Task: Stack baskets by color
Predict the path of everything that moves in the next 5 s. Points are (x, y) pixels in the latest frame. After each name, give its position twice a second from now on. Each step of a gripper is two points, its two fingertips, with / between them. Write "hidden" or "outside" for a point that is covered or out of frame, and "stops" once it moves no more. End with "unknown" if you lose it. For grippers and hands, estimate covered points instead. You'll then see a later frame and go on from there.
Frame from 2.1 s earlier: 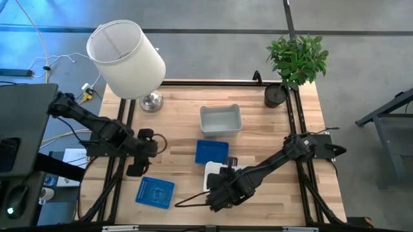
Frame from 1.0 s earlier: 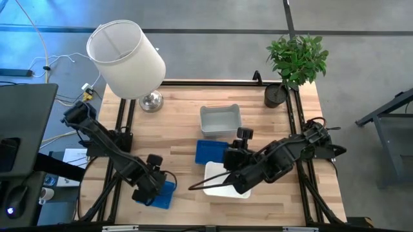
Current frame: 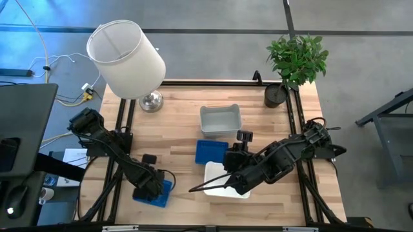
blue plastic basket: (152, 191) (160, 185) (170, 172) (182, 158) (189, 146) (197, 143) (205, 147) (207, 148) stops
robot's left gripper: (148, 175)/(147, 179) (153, 175)/(153, 175) (164, 163)/(164, 163) (177, 149)/(177, 149) (183, 136)/(183, 136) (191, 132)/(191, 132) (200, 134)/(200, 134) (200, 141)/(200, 141) (200, 141)/(200, 141) (200, 142)/(200, 142) (201, 139)/(201, 140)
robot's right gripper: (225, 158)/(227, 151) (225, 158)/(227, 151) (224, 154)/(226, 146) (220, 134)/(223, 128) (220, 116)/(223, 110) (224, 101)/(227, 95) (229, 92)/(232, 86) (229, 94)/(231, 87) stops

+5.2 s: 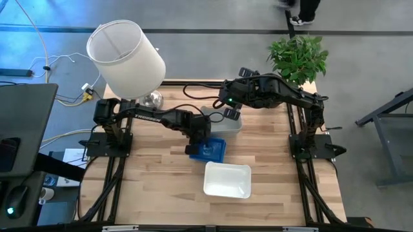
blue plastic basket: (208, 150) (207, 150) (206, 151) (206, 151) (211, 151) (216, 150) (220, 150) stops
blue plastic basket: (208, 152) (207, 152) (206, 151) (206, 151) (211, 151) (216, 151) (220, 151) stops
robot's left gripper: (201, 138)/(201, 141) (201, 136)/(200, 143) (195, 137)/(194, 143) (183, 140)/(182, 147) (188, 141)/(187, 148) (195, 142)/(195, 149) (197, 142)/(197, 149) (193, 137)/(193, 144) (188, 136)/(188, 143) (177, 135)/(176, 142) (170, 134)/(169, 141)
robot's right gripper: (228, 96)/(231, 89) (228, 96)/(231, 89) (228, 98)/(230, 91) (228, 98)/(230, 91) (228, 98)/(230, 91) (228, 98)/(230, 91) (228, 97)/(230, 91) (237, 98)/(239, 91) (254, 109)/(257, 104) (255, 120)/(257, 115) (258, 123)/(260, 118)

